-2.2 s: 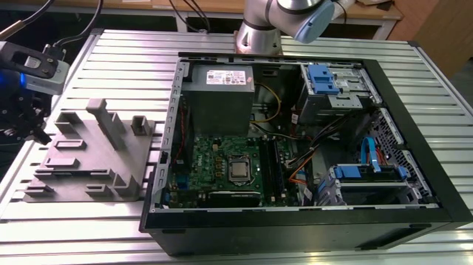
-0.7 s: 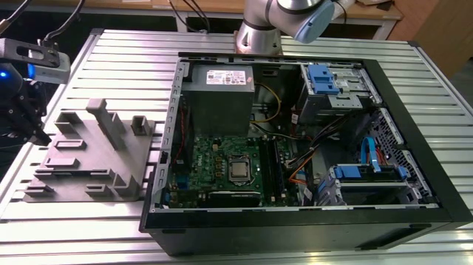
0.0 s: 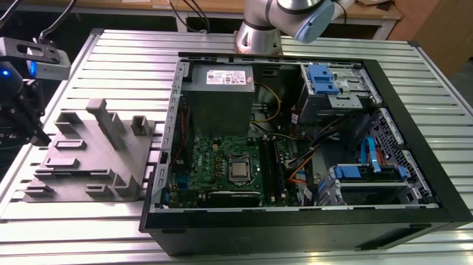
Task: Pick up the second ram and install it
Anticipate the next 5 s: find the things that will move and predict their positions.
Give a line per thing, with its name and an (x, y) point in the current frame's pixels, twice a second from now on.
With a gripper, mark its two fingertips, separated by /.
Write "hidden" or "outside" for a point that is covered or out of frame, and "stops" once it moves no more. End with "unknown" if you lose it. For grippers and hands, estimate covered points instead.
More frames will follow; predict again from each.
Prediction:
gripper: (46, 154)/(46, 154) (46, 154)/(46, 154) (47, 155)/(47, 155) (48, 156)/(48, 156) (50, 158)/(50, 158) (53, 160)/(53, 160) (55, 162)/(55, 162) (57, 164)/(57, 164) (57, 166)/(57, 166) (59, 168)/(59, 168) (61, 170)/(61, 170)

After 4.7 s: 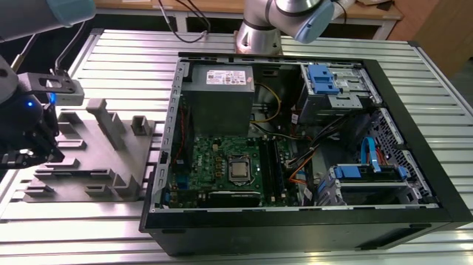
gripper: (60, 169)/(60, 169) (62, 171)/(62, 171) (63, 173)/(63, 173) (63, 174)/(63, 174) (64, 175)/(64, 175) (64, 175)/(64, 175) (65, 170)/(62, 180) (67, 169)/(62, 183) (69, 171)/(65, 185) stops

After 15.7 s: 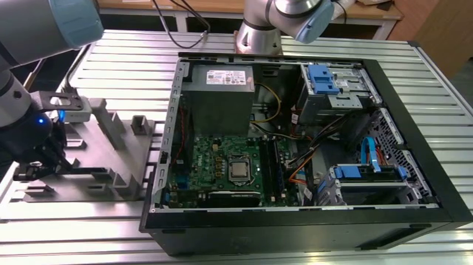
dark RAM stick: (70, 171) (67, 169) (63, 164) (58, 160) (54, 155) (50, 150) (44, 144) (36, 136) (30, 129) (23, 122) (16, 115)
gripper: (68, 178)/(68, 178) (64, 175)/(64, 175) (61, 172)/(61, 172) (55, 167)/(55, 167) (51, 163)/(51, 163) (44, 157)/(44, 157) (37, 151)/(37, 151) (29, 145)/(29, 145) (21, 138)/(21, 138) (13, 131)/(13, 131) (4, 124)/(4, 124)

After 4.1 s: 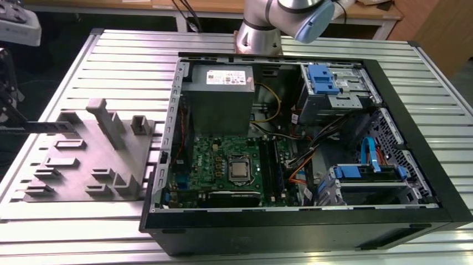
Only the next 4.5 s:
dark RAM stick: (29, 127) (22, 121) (15, 114) (9, 108) (4, 102) (0, 98) (2, 98) (8, 98) (16, 98) (27, 98)
gripper: (20, 137)/(20, 137) (11, 130)/(11, 130) (3, 122)/(3, 122) outside outside outside outside outside (3, 107)/(3, 107) (13, 107)/(13, 107)

